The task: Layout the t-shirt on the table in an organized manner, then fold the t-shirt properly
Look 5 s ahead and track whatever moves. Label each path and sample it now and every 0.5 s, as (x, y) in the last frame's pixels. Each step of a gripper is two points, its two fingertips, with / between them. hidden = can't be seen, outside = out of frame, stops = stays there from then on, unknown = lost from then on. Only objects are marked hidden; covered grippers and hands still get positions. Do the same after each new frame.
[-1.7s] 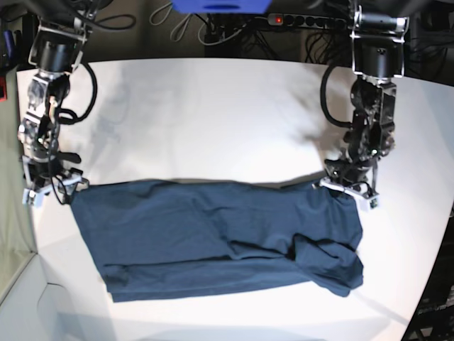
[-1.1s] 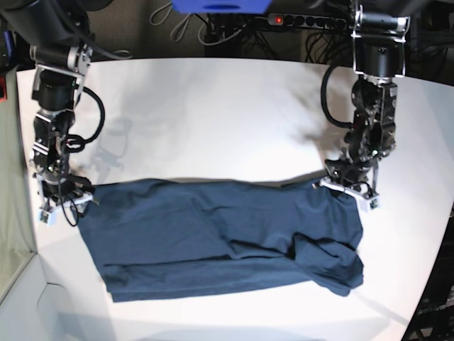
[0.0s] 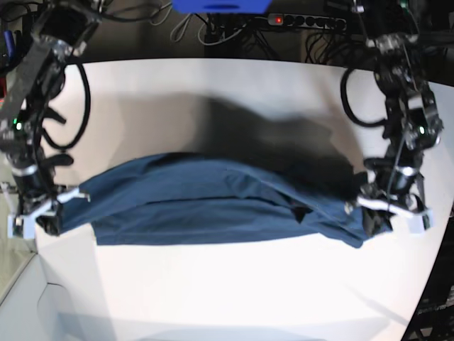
dark blue t-shirt: (219, 202) (221, 203) (232, 195) (242, 173) (235, 158) (228, 154) stops
robot's left gripper: (371, 235)/(369, 236) (365, 226)/(364, 227) (358, 182)/(357, 183) (365, 119)/(364, 119) (325, 85)/(324, 85) (327, 81)/(312, 80) (356, 117)/(339, 122) (351, 136)/(327, 147) (340, 128)/(317, 138) (337, 128)/(319, 136) (338, 135)/(325, 142)
robot's right gripper: (57, 234)/(55, 233) (67, 225)/(65, 224) (52, 212)/(50, 212) (53, 210)/(52, 209) (60, 182)/(49, 181) (63, 178)/(39, 177) (71, 174)/(48, 172) (83, 173)/(59, 172) (83, 173)/(59, 173) (83, 172)/(59, 172) (86, 161)/(63, 161)

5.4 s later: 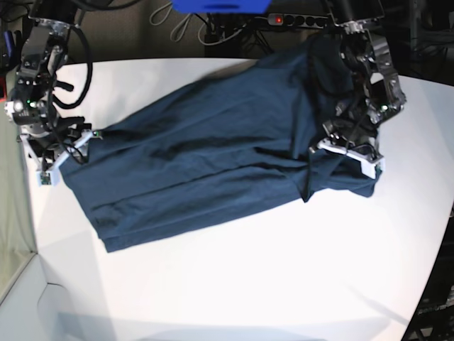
dark blue t-shirt: (230, 152) (233, 155) (247, 165) stops
robot's left gripper: (329, 152)/(328, 152) (346, 220)/(346, 220) (364, 298)/(363, 299) (371, 318)/(370, 318) (371, 314)/(370, 315) (386, 289)/(375, 303) (365, 245)/(351, 257) (347, 182)/(333, 192) (347, 174)/(334, 184) stops
robot's right gripper: (86, 161)/(63, 161) (94, 160)/(71, 159) (111, 146)/(88, 147) (113, 131)/(91, 132) (113, 128)/(91, 128) (113, 124)/(91, 125) (103, 174)/(79, 176) (115, 218)/(89, 219) (121, 218)/(96, 216) (114, 220)/(113, 220) (122, 240)/(121, 240)

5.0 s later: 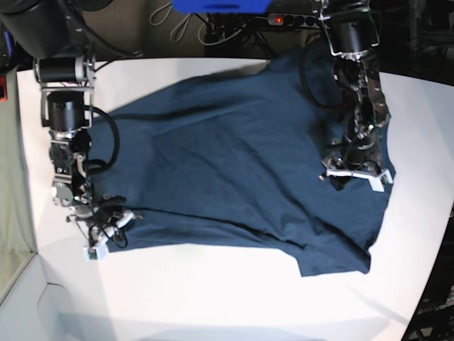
dark blue t-shirt: (248, 163) (248, 163) (248, 163) (248, 164) (247, 166) (247, 168) (246, 168) (246, 168) (247, 168) (244, 168) (205, 174)
robot's left gripper: (350, 175)/(336, 184) (349, 175)/(336, 184) (351, 175)/(337, 185) (352, 174)/(339, 184) (357, 169)/(344, 178) (361, 165)/(348, 174) (364, 163)/(350, 172) (359, 208)/(345, 218) (359, 209)/(345, 218) (360, 175)/(346, 183) (245, 150)/(231, 152)
robot's right gripper: (122, 240)/(121, 240) (113, 242)/(93, 239) (129, 234)/(109, 231) (127, 238)/(126, 238) (110, 297)/(109, 297) (131, 293)/(112, 288) (130, 240)/(111, 237) (189, 180)/(166, 185) (214, 134)/(194, 141) (170, 189)/(159, 191) (177, 240)/(166, 241)

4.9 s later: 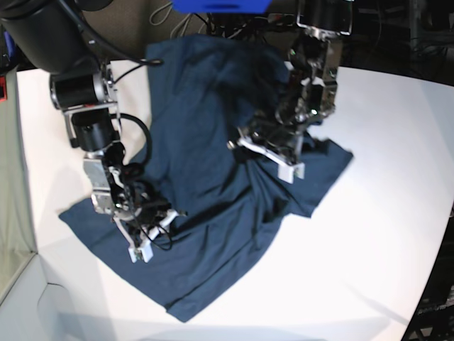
dark blue t-shirt: (206, 175) (200, 173) (200, 173) (200, 173) (201, 173) (193, 172) (179, 171) (164, 172) (148, 174) (145, 174) (159, 193)
robot's left gripper: (255, 155)/(242, 159) (264, 188)/(248, 188) (261, 248)/(245, 249) (222, 272)/(207, 274) (242, 246)/(227, 244) (271, 228)/(257, 226) (257, 182)/(242, 179) (236, 193)/(219, 187) (245, 257)/(230, 258) (259, 244)/(244, 243) (325, 219)/(311, 220)
robot's right gripper: (172, 234)/(161, 234) (164, 263)/(151, 265) (155, 199)/(142, 201) (194, 152)/(181, 155) (224, 128)/(211, 132) (183, 153)/(171, 155) (133, 202)/(122, 202) (93, 244)/(81, 244) (133, 184)/(119, 185) (134, 147)/(122, 147) (99, 179)/(88, 177)

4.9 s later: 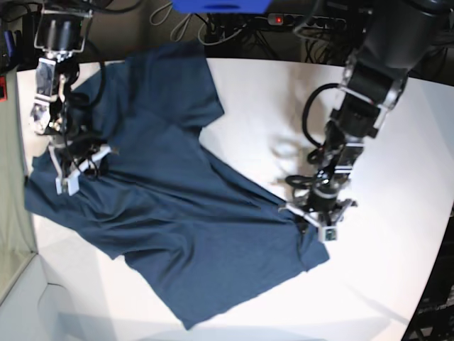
dark blue t-shirt: (159, 191) (159, 198) (159, 201) (159, 201) (187, 186) (205, 180) (202, 176) (200, 175) (200, 182) (199, 186) (199, 187)
robot's left gripper: (318, 226)/(304, 226) (329, 177)/(315, 178) (330, 241)/(317, 245) (275, 256)/(260, 256) (319, 233)/(305, 231) (344, 185)/(330, 185) (365, 195)/(352, 197) (351, 198)/(337, 202) (368, 198)/(355, 201) (358, 243)/(343, 245) (394, 173)/(379, 177)
robot's right gripper: (103, 173)/(92, 172) (120, 186)/(108, 186) (137, 171)/(125, 173) (141, 140)/(128, 144) (101, 161)/(88, 162) (82, 178)/(72, 176) (47, 231)/(37, 228) (107, 176)/(95, 175) (88, 170)/(78, 168) (64, 212)/(52, 211) (95, 156)/(83, 157)

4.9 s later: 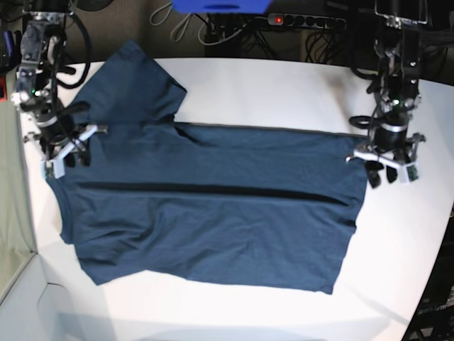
robot's left gripper: (387, 182)/(372, 186) (392, 158)/(370, 166) (381, 160)/(365, 166) (361, 165)/(360, 165) (368, 164)/(367, 164) (376, 128)/(375, 129) (375, 127)/(375, 127) (375, 126)/(374, 126) (344, 131)/(343, 131) (329, 117)/(328, 117) (363, 109)/(362, 108)
robot's right gripper: (90, 164)/(78, 165) (101, 151)/(88, 151) (101, 150)/(88, 151) (101, 150)/(88, 151) (104, 149)/(92, 150) (106, 146)/(94, 146) (118, 125)/(106, 126) (118, 121)/(104, 121) (115, 139)/(102, 139) (114, 142)/(101, 142) (114, 144)/(100, 143)

